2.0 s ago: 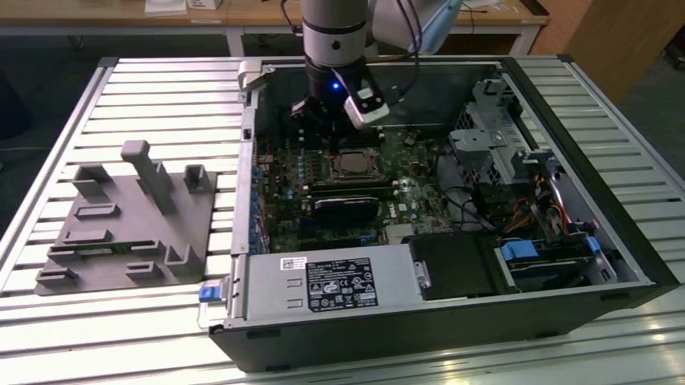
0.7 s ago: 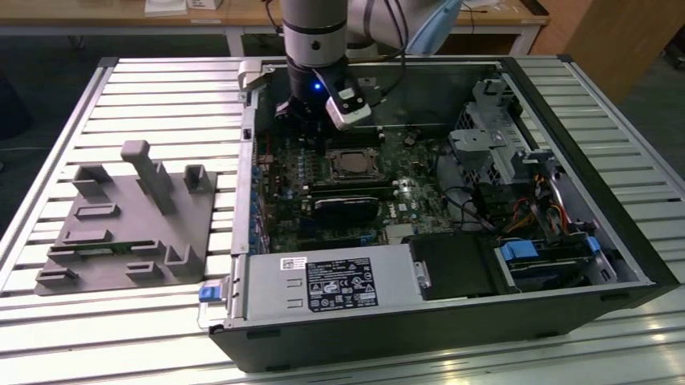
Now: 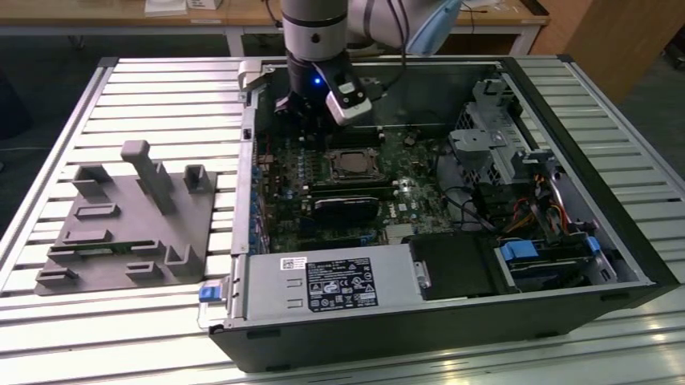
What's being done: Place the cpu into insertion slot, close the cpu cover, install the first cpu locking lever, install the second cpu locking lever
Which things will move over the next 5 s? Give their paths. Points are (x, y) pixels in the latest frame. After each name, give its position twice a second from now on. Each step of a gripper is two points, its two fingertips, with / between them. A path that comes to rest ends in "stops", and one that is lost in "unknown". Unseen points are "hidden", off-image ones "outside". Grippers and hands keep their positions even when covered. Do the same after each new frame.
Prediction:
metal cpu locking lever: (319, 138) (320, 137) (321, 136) (323, 135) (324, 135) (324, 135) (324, 135) (324, 135) (327, 135) (334, 134) (343, 138)
gripper: (322, 156)/(322, 156) (322, 154)/(322, 154) (319, 151)/(318, 151) (315, 148)/(315, 148) (313, 142)/(313, 142) (312, 136)/(312, 136) (312, 135)/(312, 135) (315, 135)/(314, 135) (322, 134)/(321, 134) (332, 134)/(332, 134) (343, 133)/(343, 133)

